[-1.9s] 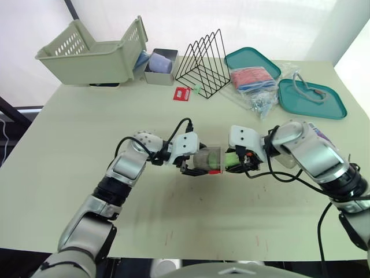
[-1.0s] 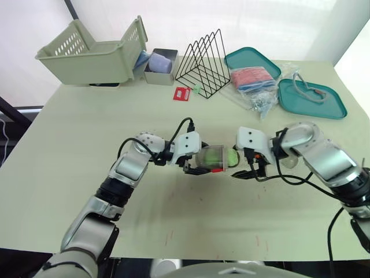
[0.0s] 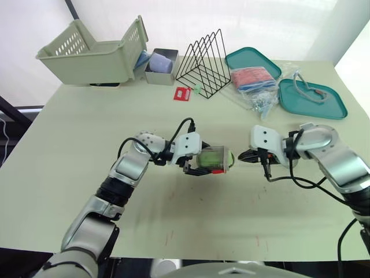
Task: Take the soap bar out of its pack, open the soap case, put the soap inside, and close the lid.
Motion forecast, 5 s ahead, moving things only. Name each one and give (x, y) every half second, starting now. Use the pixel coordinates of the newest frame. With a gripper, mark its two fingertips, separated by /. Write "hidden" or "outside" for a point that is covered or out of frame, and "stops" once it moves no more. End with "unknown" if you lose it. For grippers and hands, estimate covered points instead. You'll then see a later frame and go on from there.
green soap bar: (216, 159) (214, 158) (219, 156) (223, 154) (227, 152) (228, 153) (229, 153) (229, 153) (230, 153) (229, 153) (232, 155)
translucent soap case with red tab: (213, 159) (211, 158) (215, 156) (220, 154) (224, 153) (225, 153) (226, 153) (227, 153) (227, 153) (226, 153) (229, 154)
left gripper: (212, 171)/(212, 147) (210, 171)/(210, 147) (215, 169)/(215, 144) (220, 167)/(219, 142) (224, 166)/(222, 141) (225, 165)/(224, 139) (226, 165)/(225, 139) (227, 165)/(225, 139) (226, 165)/(225, 138) (226, 166)/(226, 137) (221, 167)/(221, 137)
right gripper: (238, 159)/(238, 156) (232, 161)/(233, 158) (234, 161)/(235, 160) (236, 161)/(238, 162) (235, 161)/(239, 163) (227, 156)/(232, 160) (223, 155)/(229, 159) (223, 156)/(228, 160) (223, 156)/(228, 160) (223, 158)/(228, 161) (226, 160)/(231, 162)

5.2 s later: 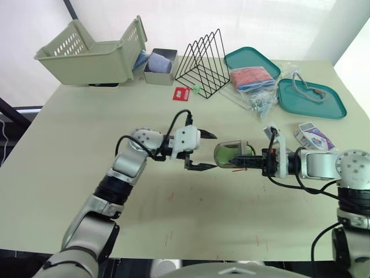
green soap bar: (234, 155) (241, 156) (249, 157) (249, 157) (247, 157) (247, 157) (248, 157) (246, 157) (242, 156) (238, 155) (235, 152)
translucent soap case with red tab: (231, 155) (239, 156) (248, 157) (249, 158) (247, 158) (247, 158) (247, 158) (246, 158) (242, 157) (239, 156) (235, 153)
left gripper: (218, 166)/(218, 138) (229, 166)/(228, 139) (239, 166)/(238, 139) (246, 167)/(244, 141) (246, 167)/(244, 142) (247, 168)/(246, 143) (249, 166)/(247, 146) (247, 163)/(245, 149) (242, 163)/(241, 148) (237, 162)/(236, 147) (233, 160)/(232, 144)
right gripper: (228, 161)/(233, 163) (239, 163)/(240, 157) (249, 165)/(246, 152) (251, 167)/(247, 150) (250, 166)/(246, 149) (250, 166)/(246, 149) (250, 166)/(246, 149) (251, 167)/(248, 150) (252, 170)/(251, 150) (254, 173)/(254, 150) (259, 175)/(262, 150)

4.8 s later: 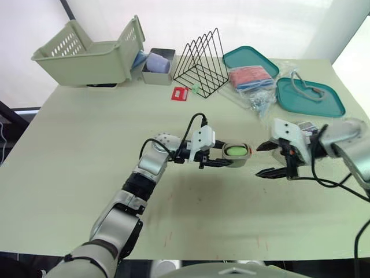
green soap bar: (236, 155) (230, 160) (228, 165) (229, 165) (231, 165) (232, 165) (233, 165) stops
translucent soap case with red tab: (236, 155) (230, 160) (228, 166) (229, 166) (231, 166) (233, 166) stops
translucent soap case lid: (287, 158) (287, 158) (287, 158) (287, 158) (287, 158) (287, 158) (288, 159) (288, 159) (288, 158) (285, 154) (271, 149)
left gripper: (234, 162)/(234, 147) (227, 167)/(228, 151) (224, 174)/(225, 156) (225, 174)/(226, 157) (227, 173)/(228, 156) (229, 173)/(229, 156) (230, 173)/(230, 156) stops
right gripper: (255, 174)/(256, 150) (267, 181)/(272, 155) (306, 191)/(319, 169) (330, 188)/(348, 169) (332, 175)/(351, 156) (315, 164)/(329, 145) (289, 158)/(298, 138) (283, 161)/(292, 144) (280, 164)/(289, 149) (280, 159)/(288, 145) (269, 156)/(274, 139)

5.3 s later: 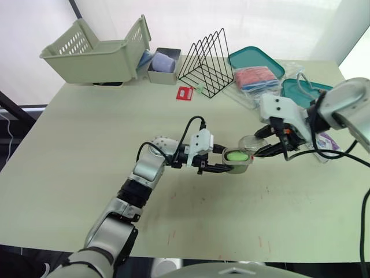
translucent soap case lid: (253, 145) (243, 155) (239, 155) stops
right gripper: (253, 155)/(254, 136) (243, 164)/(243, 145) (240, 163)/(240, 144) (240, 163)/(240, 144) (240, 163)/(241, 144) (243, 166)/(243, 144) (245, 170)/(245, 143) (248, 173)/(247, 143) (272, 178)/(274, 153) (279, 162)/(282, 153) (274, 156)/(275, 155)

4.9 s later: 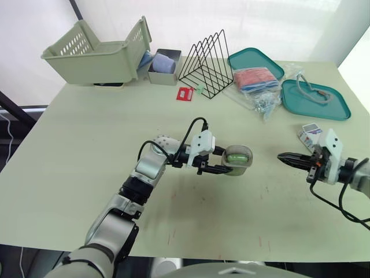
right gripper: (277, 157)/(278, 155) (261, 154)/(261, 152) (256, 153)/(256, 152) (251, 153)/(251, 151) (248, 152)/(248, 151) (247, 152)/(248, 150) (245, 151)/(245, 149) (245, 149)/(246, 147) (246, 150)/(247, 148) (248, 153)/(249, 151) (250, 155)/(250, 153)

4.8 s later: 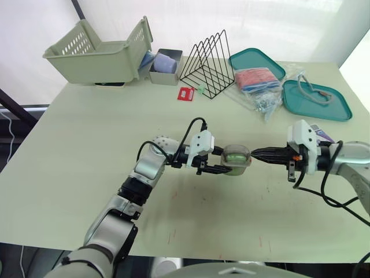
green soap bar: (235, 162) (235, 162) (235, 162) (235, 162) (235, 162) (235, 161) (235, 161) (235, 159) (226, 167) (225, 177) (225, 180)
translucent soap case with red tab: (236, 163) (236, 163) (236, 163) (236, 163) (236, 163) (236, 162) (236, 163) (236, 161) (226, 170) (225, 180) (225, 182)
translucent soap case lid: (236, 154) (236, 154) (236, 154) (236, 154) (236, 154) (236, 154) (236, 155) (236, 150) (226, 152) (225, 159) (225, 162)
left gripper: (232, 169)/(232, 153) (232, 169)/(232, 153) (233, 169)/(232, 153) (233, 169)/(232, 153) (233, 169)/(232, 153) (232, 169)/(232, 153) (232, 170)/(232, 154) (233, 167)/(231, 152) (225, 170)/(222, 164) (226, 174)/(222, 175) (227, 174)/(222, 178)
right gripper: (250, 155)/(250, 153) (249, 155)/(250, 153) (245, 153)/(245, 151) (239, 151)/(240, 150) (236, 151)/(237, 150) (235, 151)/(236, 149) (249, 147)/(250, 145) (254, 188)/(255, 161) (253, 193)/(256, 160) (253, 189)/(256, 156) (251, 187)/(255, 154)

